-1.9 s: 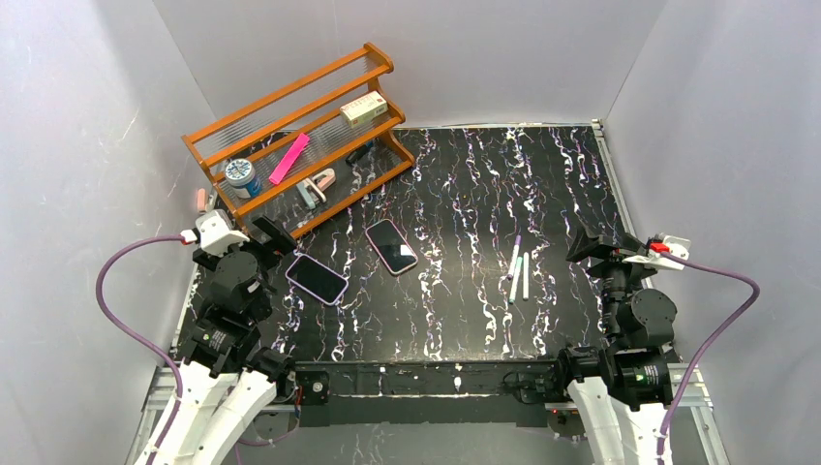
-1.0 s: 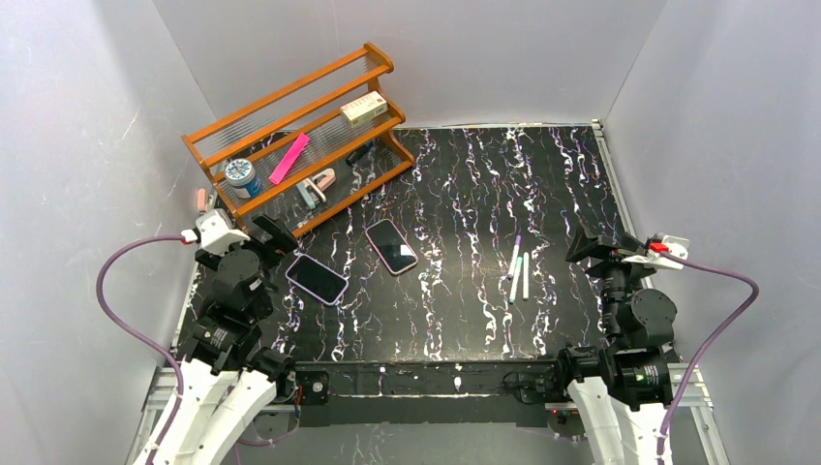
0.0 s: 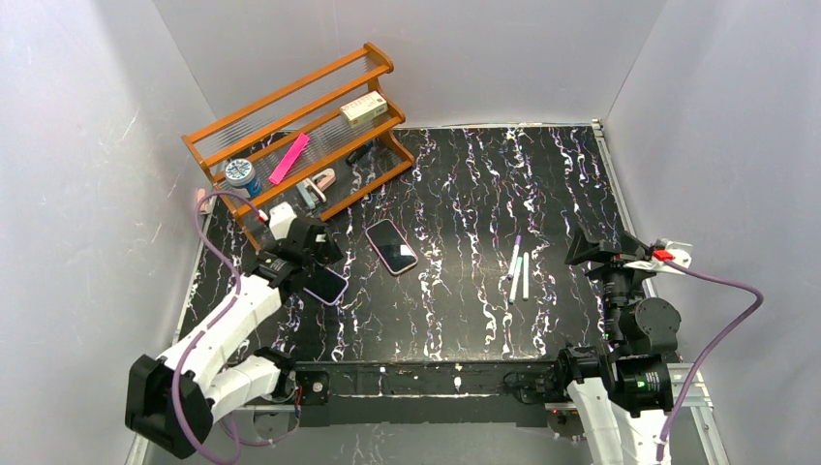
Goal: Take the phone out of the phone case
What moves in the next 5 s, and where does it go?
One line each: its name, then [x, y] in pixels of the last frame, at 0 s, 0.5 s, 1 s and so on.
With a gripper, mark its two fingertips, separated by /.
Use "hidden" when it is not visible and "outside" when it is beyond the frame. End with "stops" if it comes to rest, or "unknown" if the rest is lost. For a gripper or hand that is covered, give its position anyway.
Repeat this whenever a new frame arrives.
black phone: [317, 279] [317, 279] [317, 279] [317, 279] [318, 281] [322, 284] [350, 280] [359, 277] [362, 274] [366, 271] [387, 255]
lavender phone case: [317, 279] [317, 279] [317, 279] [317, 279] [318, 281] [322, 284] [350, 280] [359, 277] [362, 274] [366, 271] [387, 255]
robot's left gripper: [300, 269]/[332, 249] [301, 287]/[331, 266] [301, 291]/[327, 266] [305, 294]/[328, 267] [307, 290]/[327, 266] [312, 290]/[332, 271] [341, 285]/[358, 266] [353, 280]/[368, 262] [357, 279]/[371, 261] [360, 275]/[373, 258] [366, 248]/[388, 235]
robot's right gripper: [578, 222]/[621, 231] [576, 224]/[619, 231] [575, 224]/[618, 231] [575, 224]/[617, 231] [573, 225]/[616, 231] [540, 225]/[574, 232] [466, 259]/[490, 260] [401, 283]/[424, 278] [369, 286]/[389, 280] [377, 279]/[379, 278] [400, 264]/[401, 264]

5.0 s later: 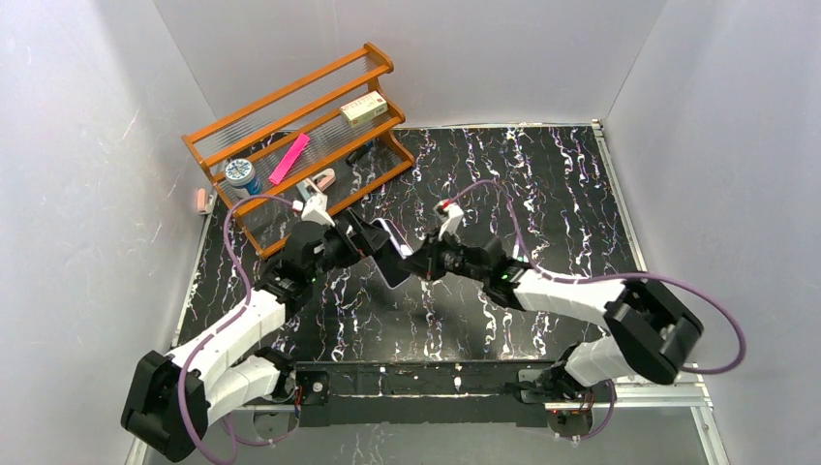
black phone: [389, 253] [442, 207] [435, 213] [429, 213] [425, 213] [416, 207] [409, 201] [408, 199] [402, 195] [396, 197] [394, 211]
lavender phone case: [389, 253] [442, 207] [435, 213] [429, 213] [425, 213] [416, 207] [409, 201] [408, 199] [402, 195] [396, 197] [394, 211]
robot's left gripper: [366, 245]/[389, 233] [391, 221]/[412, 221] [415, 208]/[426, 207] [431, 205]/[432, 204] [425, 205]/[426, 204] [411, 196]/[411, 195] [409, 194]/[409, 193] [410, 192]/[410, 191] [404, 182]/[404, 181] [395, 185]/[395, 184] [399, 206]/[399, 206]
robot's right gripper: [402, 263]/[403, 262] [458, 224]/[459, 224] [454, 228]/[454, 227] [448, 225]/[448, 225] [445, 225]/[446, 216] [430, 244]/[433, 234] [424, 237]/[426, 229] [423, 235]/[424, 231] [416, 228]/[418, 221] [421, 241]/[429, 216] [422, 250]/[425, 226]

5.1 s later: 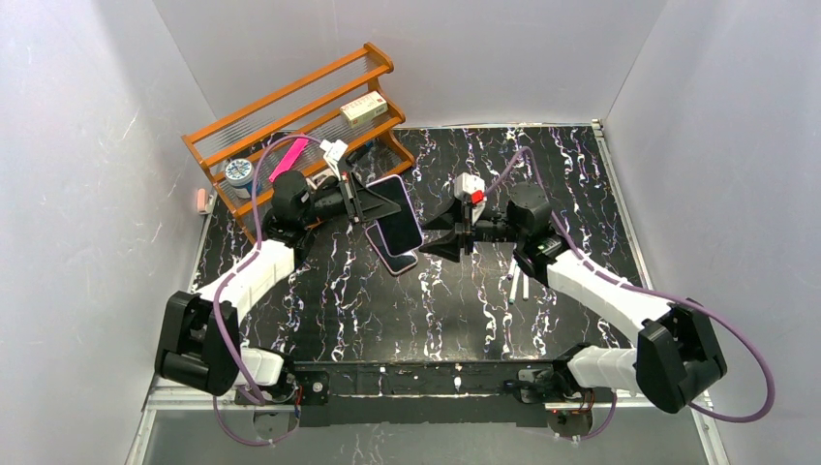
black phone: [394, 216] [398, 222] [399, 227] [396, 230] [394, 231] [394, 232] [393, 231] [393, 227] [397, 222] [401, 221] [407, 216]
lavender phone case: [394, 216] [398, 222] [399, 227] [396, 230] [394, 231] [394, 232] [393, 231] [393, 227] [397, 222] [401, 221] [407, 216]
robot's left gripper: [400, 209]/[400, 209] [405, 216]/[405, 217] [407, 220]/[407, 220] [405, 223]/[405, 223] [404, 225]/[404, 225] [403, 226]/[403, 227] [403, 226]/[403, 226] [403, 221]/[403, 222] [405, 217]/[405, 217] [413, 215]/[413, 216] [419, 211]/[419, 212]
robot's right gripper: [419, 248]/[421, 227] [420, 256]/[418, 243] [422, 260]/[420, 250] [416, 266]/[414, 256] [415, 267]/[412, 256] [415, 268]/[412, 257] [414, 267]/[412, 256] [418, 261]/[415, 250] [422, 253]/[420, 246] stops

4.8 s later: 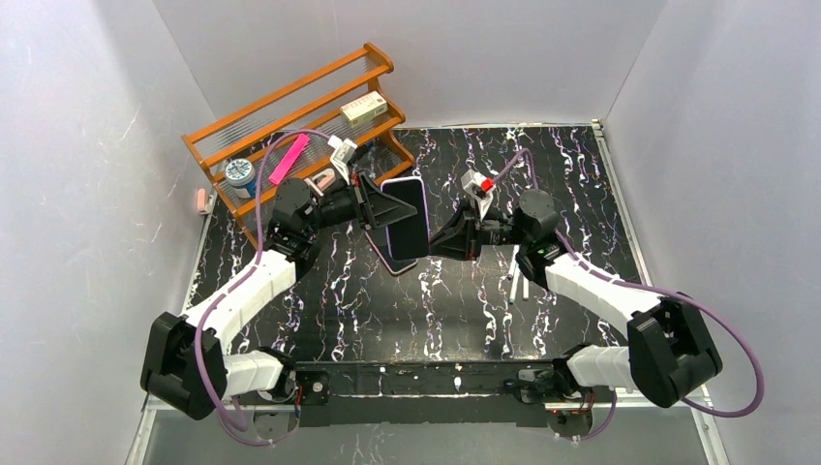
black phone: [405, 218] [409, 212] [408, 210] [410, 210] [414, 211] [429, 210] [440, 210] [444, 215] stops
lavender phone case: [405, 218] [409, 212] [408, 210] [410, 210] [414, 211] [429, 210] [440, 210] [444, 215] stops
robot's left gripper: [418, 213]/[418, 213] [422, 207]/[422, 207] [421, 204]/[421, 204] [419, 199]/[419, 198] [427, 203]/[427, 202] [440, 206]/[440, 203] [429, 224]/[447, 214] [418, 231]/[447, 235] [438, 233]/[462, 246] [440, 236]/[455, 247] [448, 236]/[456, 243]
robot's right gripper: [423, 249]/[423, 246] [425, 246]/[425, 243] [426, 244]/[426, 242] [425, 239]/[426, 236] [427, 226]/[428, 224] [439, 224]/[439, 224] [452, 224]/[452, 224] [455, 230]/[456, 230] stops

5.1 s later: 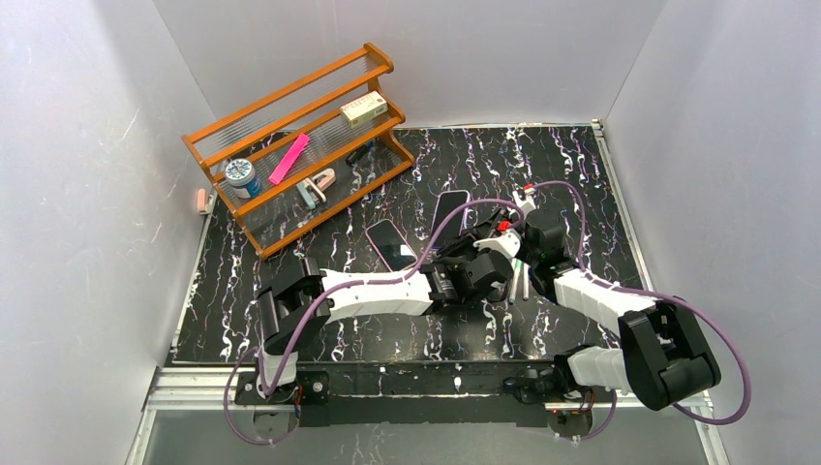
black phone: [448, 221] [443, 231] [435, 231] [432, 219] [441, 216] stops
lavender phone case: [448, 221] [451, 219] [473, 203] [499, 201] [496, 208] [501, 212] [496, 208] [482, 210] [474, 212] stops
robot's left gripper: [450, 239]/[454, 242] [445, 248]/[447, 249] [434, 252]/[435, 253] [436, 231]/[437, 232] [444, 225]/[447, 228] [448, 221]/[462, 233] [416, 206]/[449, 218] [363, 207]/[399, 203] [341, 226]/[374, 215] [351, 234]/[382, 221] [366, 239]/[399, 228]
robot's right gripper: [458, 234]/[458, 234] [456, 240]/[457, 241] [487, 205]/[487, 205] [509, 213]/[510, 213] [509, 222]/[509, 223] [515, 231]/[515, 231] [509, 215]/[510, 215] [495, 219]/[496, 219] [485, 218]/[487, 219] [477, 221]/[494, 229] [495, 214]/[523, 219]

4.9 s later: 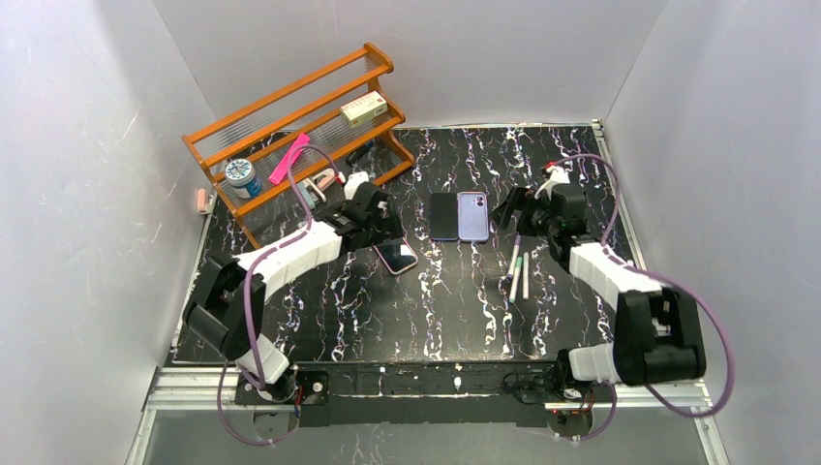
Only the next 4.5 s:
phone in pink case: [391, 247] [391, 247] [391, 247] [391, 247] [392, 253] [396, 264] [402, 267] [404, 267] [430, 231] [451, 216]
robot's left gripper: [363, 239]/[396, 229] [376, 242]/[407, 230] [374, 242]/[405, 229] [374, 245]/[404, 232] [377, 248]/[400, 236] [379, 260]/[402, 248] [385, 262]/[408, 248] [383, 257]/[411, 239] [377, 228]/[407, 212] [396, 220]/[420, 208]
robot's right gripper: [492, 214]/[520, 219] [506, 219]/[536, 222] [506, 219]/[536, 222] [502, 222]/[532, 224] [486, 232]/[512, 230] [432, 266]/[453, 263] [410, 273]/[427, 271] [413, 272]/[414, 272] [433, 247]/[435, 247] [473, 233]/[474, 233]

